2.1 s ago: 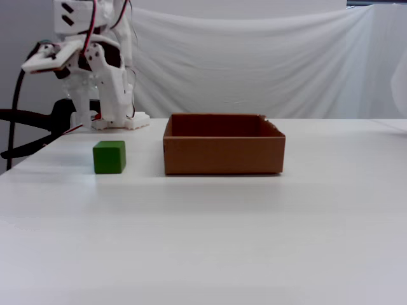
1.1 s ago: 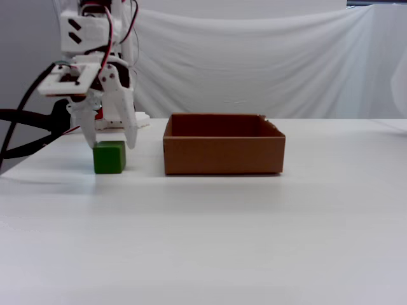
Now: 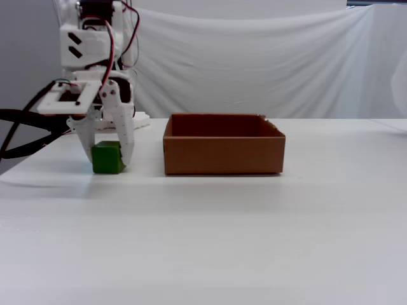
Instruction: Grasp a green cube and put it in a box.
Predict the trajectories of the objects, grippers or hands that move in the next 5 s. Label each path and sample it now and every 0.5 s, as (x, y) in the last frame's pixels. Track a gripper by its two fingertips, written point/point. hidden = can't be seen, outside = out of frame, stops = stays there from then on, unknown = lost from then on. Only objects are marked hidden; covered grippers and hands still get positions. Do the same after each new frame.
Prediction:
green cube: (108, 157) (108, 145) (148, 96) (177, 103) (202, 127) (218, 141) stops
white robot gripper: (93, 163)/(126, 165) (93, 151)/(125, 153) (134, 103)/(165, 101) (164, 110)/(195, 108) (188, 133)/(219, 132) (202, 148)/(236, 146) (169, 130)/(205, 127) (87, 86)/(118, 81) (90, 132)/(112, 130) (91, 130)/(114, 125) (91, 128)/(114, 123)

